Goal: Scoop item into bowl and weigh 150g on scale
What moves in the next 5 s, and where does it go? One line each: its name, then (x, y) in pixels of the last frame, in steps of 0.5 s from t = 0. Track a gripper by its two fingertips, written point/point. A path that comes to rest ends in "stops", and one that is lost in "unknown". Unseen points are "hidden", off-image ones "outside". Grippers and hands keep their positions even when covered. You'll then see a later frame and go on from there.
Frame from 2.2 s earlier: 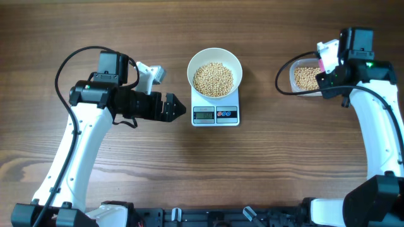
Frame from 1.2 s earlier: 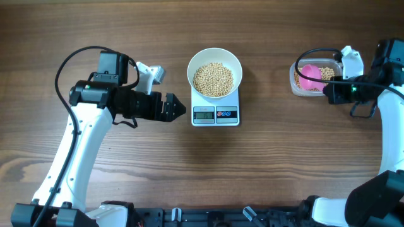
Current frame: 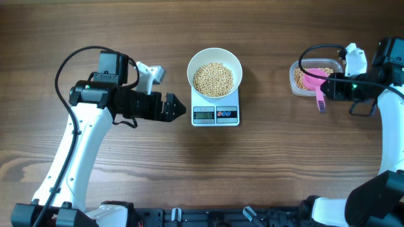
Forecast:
robot's right gripper: (322, 88)/(333, 88) (322, 87)/(333, 88) (338, 82)/(350, 86) (341, 82)/(355, 89) (349, 78)/(368, 85) (349, 98)/(373, 103) (335, 109)/(368, 118) (335, 105)/(362, 126) (347, 95)/(377, 115) (332, 83)/(374, 87) (312, 107)/(350, 109)

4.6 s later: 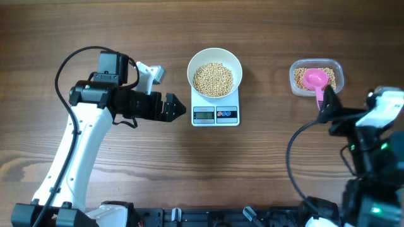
robot's right gripper: (327, 88)/(368, 91) (310, 109)/(347, 112) (307, 111)/(344, 113) (302, 114)/(337, 116) stops

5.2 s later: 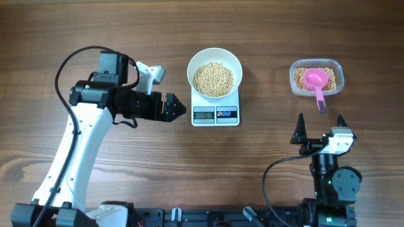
robot's left gripper: (161, 107)/(185, 110) (159, 106)/(184, 109) (154, 95)/(181, 100) (154, 92)/(180, 98) (152, 92)/(179, 97) (154, 85)/(181, 93) (160, 85)/(187, 95) (160, 85)/(187, 95) (159, 85)/(186, 96) (159, 87)/(186, 98) (158, 92)/(185, 102)

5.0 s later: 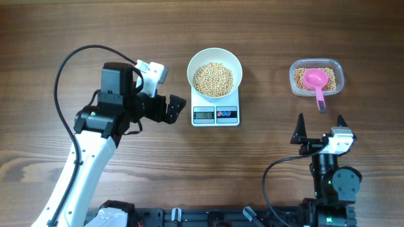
robot's left gripper: (158, 92)/(185, 102) (156, 96)/(183, 107) (155, 102)/(182, 115) (155, 99)/(183, 111) (156, 91)/(184, 105) (156, 91)/(184, 105) (156, 91)/(184, 105) (157, 92)/(184, 105) (156, 90)/(184, 104) (156, 90)/(183, 104) (152, 91)/(181, 104)

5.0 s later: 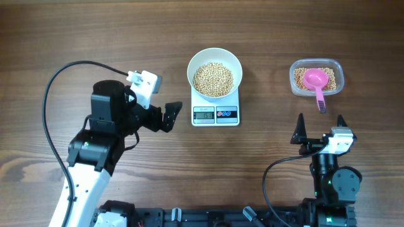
robot's left gripper: (152, 91)/(181, 104) (157, 88)/(184, 103) (175, 92)/(196, 112) (165, 93)/(190, 110) (167, 101)/(191, 116) (179, 109)/(201, 123) (169, 106)/(195, 119) (162, 104)/(190, 116) stops
robot's right gripper: (301, 114)/(337, 116) (301, 114)/(337, 116) (301, 114)/(337, 116) (307, 109)/(345, 108) (326, 84)/(372, 84) (314, 36)/(355, 32) (311, 54)/(345, 55) (327, 83)/(360, 96) (353, 92)/(367, 117) (331, 98)/(333, 114) (326, 105)/(324, 118)

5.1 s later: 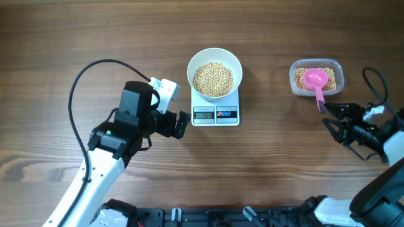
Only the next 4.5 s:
pink plastic scoop: (317, 86) (317, 86) (317, 86) (317, 86) (317, 86) (318, 85) (319, 80) (321, 75) (320, 62) (302, 46)
robot's right gripper: (325, 105)/(324, 118) (322, 96)/(321, 109) (321, 99)/(320, 108) (321, 100)/(320, 107) (319, 101)/(319, 110) (320, 103)/(320, 104) (322, 96)/(322, 96) (324, 88)/(324, 88) (328, 83)/(328, 84) (298, 65)/(298, 65)

